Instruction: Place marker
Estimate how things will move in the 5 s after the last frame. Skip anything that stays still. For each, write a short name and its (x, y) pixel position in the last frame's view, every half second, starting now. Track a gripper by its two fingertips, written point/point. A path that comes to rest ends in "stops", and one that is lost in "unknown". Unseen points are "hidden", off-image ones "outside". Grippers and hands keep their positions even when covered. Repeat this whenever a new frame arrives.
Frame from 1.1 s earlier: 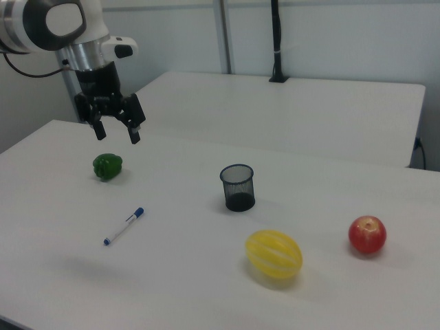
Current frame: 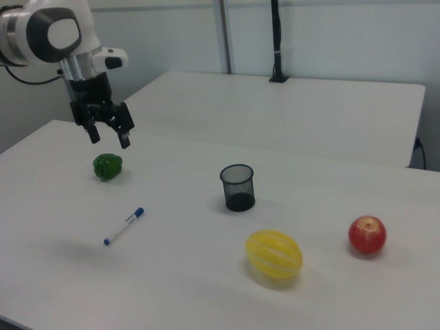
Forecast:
blue and white marker: (124, 226) (124, 226) (125, 226) (126, 227) (128, 228) (129, 228) (131, 219) (138, 192) (145, 166) (169, 156) (201, 152)
gripper: (127, 147)/(100, 143) (137, 171)/(110, 166) (147, 201)/(122, 195) (151, 217)/(127, 212) (150, 222)/(134, 218) (142, 222)/(138, 221) (141, 215)/(136, 214) (130, 170)/(125, 169) (148, 157)/(143, 156) (200, 133)/(196, 132) (234, 119)/(229, 117)

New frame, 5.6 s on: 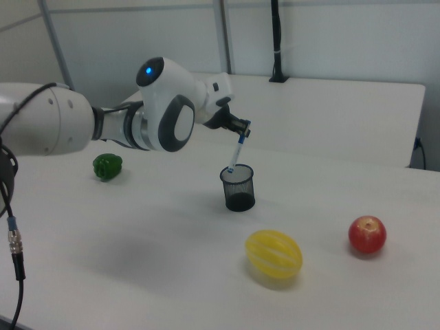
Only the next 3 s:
blue and white marker: (239, 146) (240, 166) (241, 182) stops
gripper: (249, 135)/(244, 133) (252, 148)/(247, 146) (258, 150)/(238, 143) (258, 148)/(233, 140) (230, 136)/(206, 131) (170, 131)/(145, 128) (135, 132)/(106, 129)

